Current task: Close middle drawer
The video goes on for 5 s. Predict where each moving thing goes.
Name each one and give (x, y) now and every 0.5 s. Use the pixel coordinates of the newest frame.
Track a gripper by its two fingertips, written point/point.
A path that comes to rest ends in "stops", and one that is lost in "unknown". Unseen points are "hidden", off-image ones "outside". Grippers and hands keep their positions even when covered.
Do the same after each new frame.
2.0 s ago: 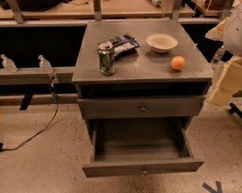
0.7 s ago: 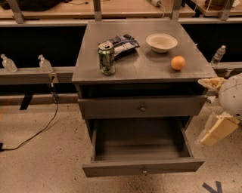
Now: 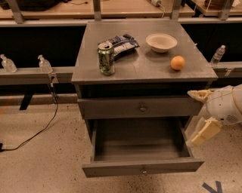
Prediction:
robot gripper: (188, 93)/(187, 144) (177, 112)/(178, 158) (174, 119)/(176, 165) (172, 122)/(175, 167) (168, 129)/(174, 173) (168, 135)/(175, 177) (169, 140)/(172, 180) (167, 140)/(171, 179) (163, 139)/(166, 178) (160, 139)/(161, 172) (159, 138)/(158, 167)

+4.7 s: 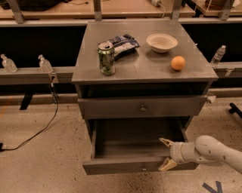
gray wooden drawer: (141, 146) (141, 143) (140, 140) (140, 137) (139, 135) (139, 133) (138, 132) (138, 130) stops
robot gripper: (160, 139)/(159, 170) (158, 138)/(157, 165) (157, 138)/(156, 161) (155, 134)/(154, 154) (152, 131)/(152, 150) (150, 127)/(149, 145) (149, 123)/(148, 142) (148, 121)/(147, 140) (147, 121)/(146, 139) (146, 123)/(144, 140) (145, 126)/(143, 140)

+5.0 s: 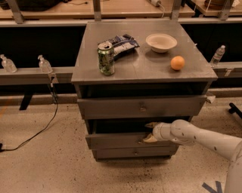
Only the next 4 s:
robot gripper: (145, 126)/(143, 140) (145, 125)/(143, 138) (145, 124)/(143, 137) (146, 123)/(143, 135) (148, 121)/(145, 134) (151, 118)/(146, 133) (159, 117)/(150, 139) (171, 118)/(157, 148) (182, 121)/(166, 153)

